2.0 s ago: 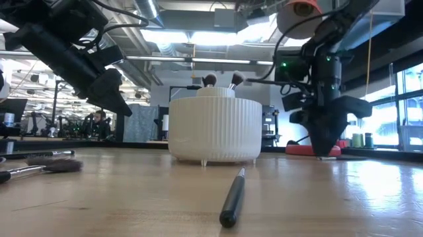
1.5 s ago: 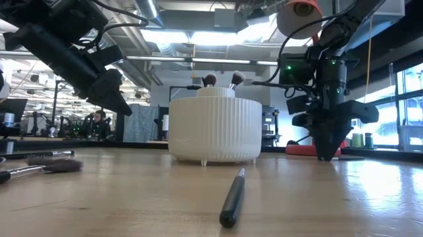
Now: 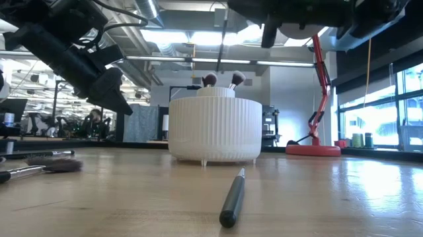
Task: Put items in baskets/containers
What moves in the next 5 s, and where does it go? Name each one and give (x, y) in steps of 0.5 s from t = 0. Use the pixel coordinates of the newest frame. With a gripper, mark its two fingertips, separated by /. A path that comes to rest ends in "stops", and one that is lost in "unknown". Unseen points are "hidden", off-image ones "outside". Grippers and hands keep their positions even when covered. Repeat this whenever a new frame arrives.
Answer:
slim black makeup brush: (222, 40) (222, 84) (222, 102) stops
fine-tipped black makeup brush: hidden hidden hidden hidden hidden hidden hidden (304, 49) (256, 57) (214, 70) (204, 98)
robot's left gripper: (126, 113)/(132, 114) (126, 113)/(132, 114) (126, 116)/(131, 116) (127, 115)/(132, 115) (127, 115)/(131, 115) (127, 114)/(131, 115) (127, 114)/(131, 115) (135, 107)/(139, 107) (145, 97)/(150, 96) (146, 100)/(150, 99) (144, 105)/(147, 102)
robot's right gripper: (231, 2)/(231, 2) (220, 19)/(221, 25) (249, 46)/(254, 50) (395, 121)/(402, 122) outside outside outside (292, 25)/(292, 25) (237, 6)/(237, 6) (214, 30)/(217, 33) (225, 38)/(233, 41)

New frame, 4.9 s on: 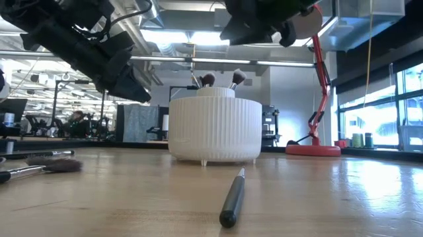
black and silver eyeshadow brush: (36, 155) (36, 155) (36, 155) (86, 144) (135, 132) (135, 150) (114, 153) (124, 138) (134, 122) (176, 37) (231, 32)
robot's left gripper: (146, 101)/(150, 100) (75, 147)/(83, 147) (63, 158)/(69, 158) (77, 155)/(77, 155) (155, 75)/(155, 75) (162, 59)/(162, 59) (145, 142)/(151, 139) (123, 160)/(126, 160) (145, 138)/(145, 138) (184, 19)/(185, 18) (249, 16)/(250, 15)
robot's right gripper: (223, 39)/(231, 43) (237, 43)/(244, 45) (236, 55)/(242, 57) (237, 42)/(243, 46) (259, 34)/(265, 39) (264, 39)/(269, 43) (262, 43)/(267, 48) (262, 49)/(268, 53) (264, 51)/(269, 54) (273, 46)/(280, 49) (280, 46)/(286, 48)

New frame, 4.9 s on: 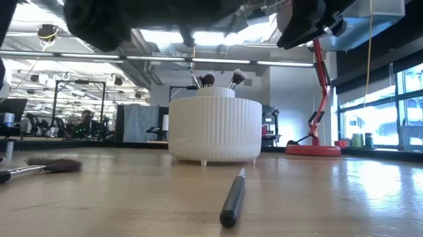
black and silver eyeshadow brush: (233, 24) (225, 64) (216, 85) (209, 101) stops
robot's left gripper: (241, 3)/(242, 2) (236, 42)/(237, 42) (233, 52)/(237, 50) (199, 19)/(206, 18) outside (212, 59)/(215, 52) (21, 122)/(26, 120) (0, 149)/(11, 154) outside (8, 161)/(9, 161) (140, 74)/(141, 74)
robot's right gripper: (277, 46)/(283, 48) (290, 51)/(296, 53) (291, 49)/(297, 50) (294, 44)/(299, 45) (287, 38)/(293, 42) (286, 39)/(291, 42) (287, 40)/(292, 43) (287, 40)/(292, 43) (287, 40)/(292, 44) (288, 41)/(293, 45) (311, 62)/(314, 63)

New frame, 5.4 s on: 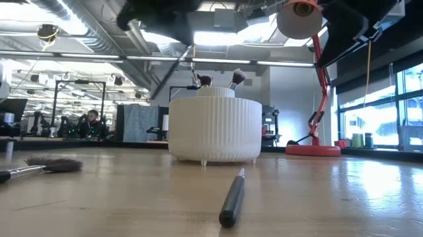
small black blending brush: (172, 71) (209, 32) (220, 68) (219, 84) (218, 100) (217, 103) (217, 103) (217, 103) (217, 103) (217, 103) (215, 101)
fan makeup brush: (32, 170) (32, 170) (32, 170) (32, 170) (32, 170) (30, 171) (24, 172) (70, 137) (192, 51) (219, 47) (223, 84)
robot's left gripper: (191, 42)/(192, 42) (218, 5)/(218, 5) (226, 40)/(229, 40) (229, 18)/(239, 12) (84, 99)/(93, 95) (44, 161)/(62, 166) (33, 179)/(39, 181) (110, 106)/(110, 106) outside (226, 16)/(226, 16) (223, 33)/(224, 33)

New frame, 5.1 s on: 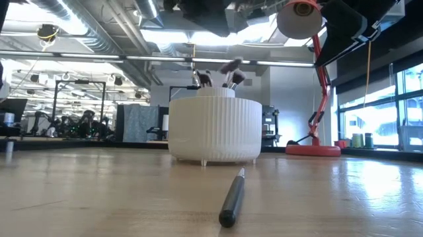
black makeup brush with silver ferrule: (233, 197) (233, 197) (233, 197) (228, 173) (214, 114) (200, 55) (202, 54) (214, 91) (213, 102) stops
robot's left gripper: (223, 35)/(226, 35) (246, 39)/(258, 23) (231, 122)/(247, 113) (228, 174)/(244, 169) (164, 186)/(165, 186) (212, 53)/(213, 52) (221, 29)/(222, 28) (224, 64)/(228, 63) (205, 26)/(214, 25) (166, 37)/(170, 38) (156, 68)/(158, 69)
robot's right gripper: (316, 66)/(321, 66) (320, 69)/(324, 69) (324, 71)/(327, 71) (325, 69)/(328, 69) (323, 65)/(327, 65) (322, 64)/(327, 65) (321, 64)/(325, 64) (322, 64)/(326, 64) (319, 62)/(323, 62) (266, 19)/(265, 27) (278, 9)/(273, 15)

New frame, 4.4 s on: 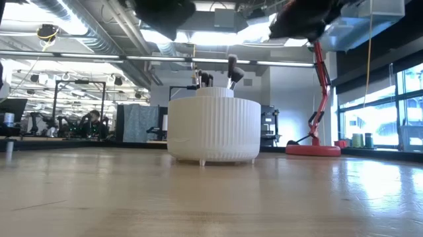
robot's left gripper: (171, 40)/(174, 42) (147, 65)/(149, 65) (174, 34)/(174, 34) (139, 33)/(139, 32) (127, 32)/(126, 32) (126, 68)/(126, 68) (116, 45)/(116, 44) (119, 67)/(119, 67) (117, 61)/(117, 61) (118, 52)/(118, 52) (118, 52)/(118, 52)
robot's right gripper: (270, 30)/(270, 37) (273, 4)/(269, 11) (310, 18)/(303, 27) (337, 14)/(328, 23) (336, 34)/(327, 43) (336, 42)/(328, 50) (336, 42)/(328, 50) (336, 43)/(328, 51) (337, 51)/(328, 58) stops

